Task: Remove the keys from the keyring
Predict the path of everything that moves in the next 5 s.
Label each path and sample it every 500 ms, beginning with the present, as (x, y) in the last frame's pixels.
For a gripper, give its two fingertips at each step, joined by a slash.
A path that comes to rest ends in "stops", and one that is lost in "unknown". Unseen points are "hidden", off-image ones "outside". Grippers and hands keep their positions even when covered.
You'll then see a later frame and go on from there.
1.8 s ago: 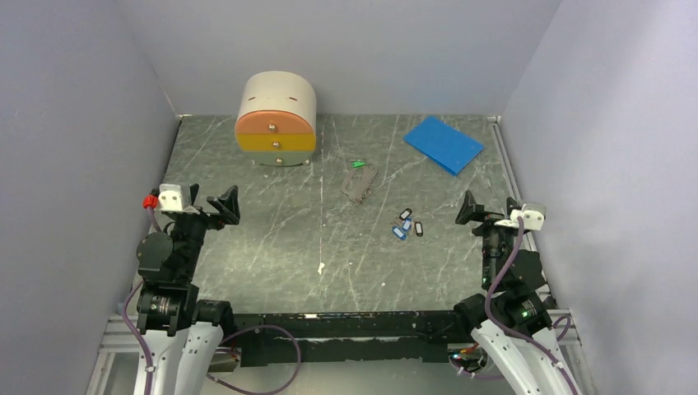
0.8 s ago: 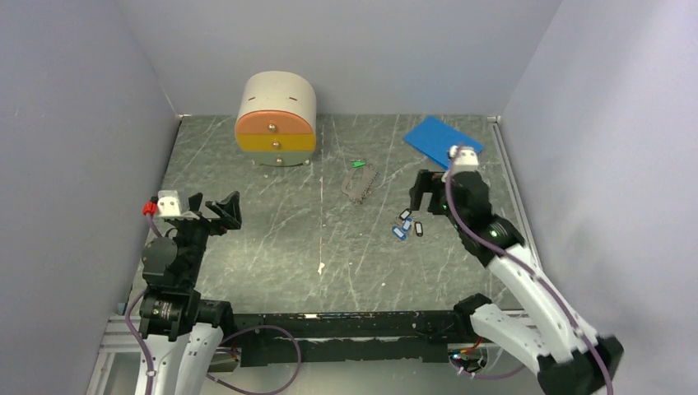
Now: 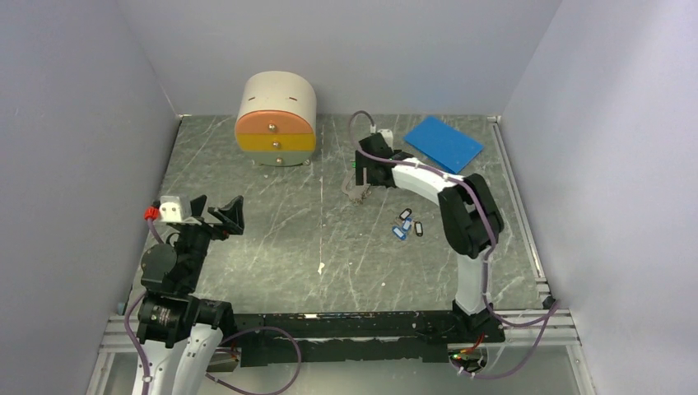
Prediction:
metal keyring plate with small rings: (359, 183) (359, 183) (366, 193) (348, 233) (343, 249) (342, 255) (337, 259) stops
robot's left gripper: (205, 195)/(240, 195) (210, 195)/(244, 197) (214, 194)/(248, 197) (221, 193)/(254, 197) (226, 194)/(258, 198) (250, 201)/(277, 204) (271, 210)/(295, 213) (294, 219)/(316, 222) (321, 218)/(335, 219) (329, 223)/(338, 224) (335, 224)/(340, 225)
robot's right gripper: (364, 180)/(390, 180) (360, 179)/(379, 180) (366, 191)/(376, 191) (347, 229)/(355, 225) (347, 245)/(363, 235) (358, 253)/(370, 247) (349, 270)/(359, 264) (359, 236)/(371, 231) (356, 214)/(372, 213) (348, 217)/(358, 220) (340, 221)/(346, 224)

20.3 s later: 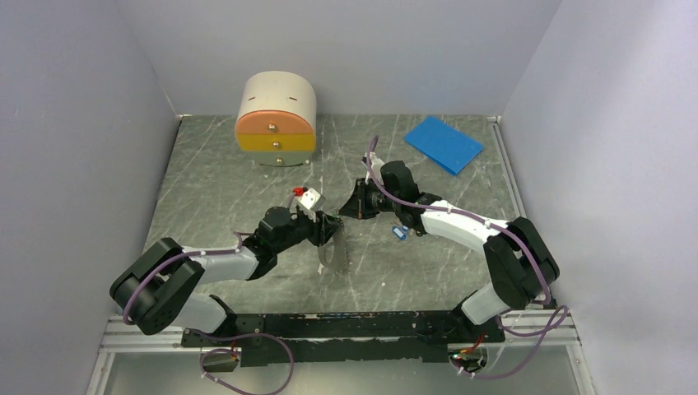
metal keyring plate with small rings: (334, 247) (332, 247) (336, 248) (355, 245) stops

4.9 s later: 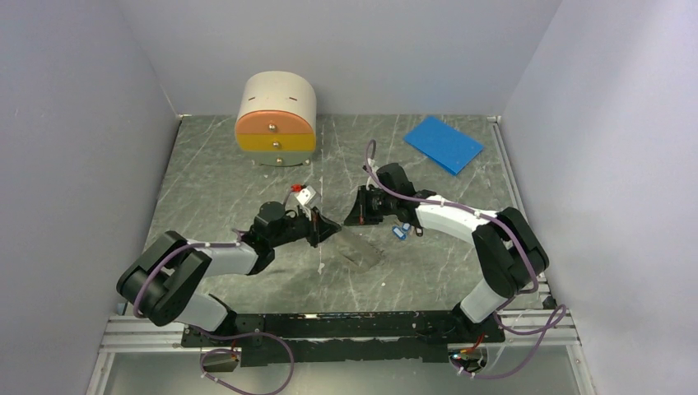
metal keyring plate with small rings: (357, 249) (352, 249) (353, 247) (352, 247) (352, 248) (349, 247) (343, 244) (341, 242) (337, 239) (327, 234) (330, 240)
robot's right gripper: (346, 222)/(347, 222) (347, 220)/(347, 220) (345, 215)/(346, 215) (345, 215)/(345, 215) (345, 215)/(345, 215) (349, 216)/(349, 216) (346, 219)/(346, 219) (346, 222)/(346, 222) (357, 209)/(364, 201) (351, 212)/(354, 200) (336, 242)/(335, 219)

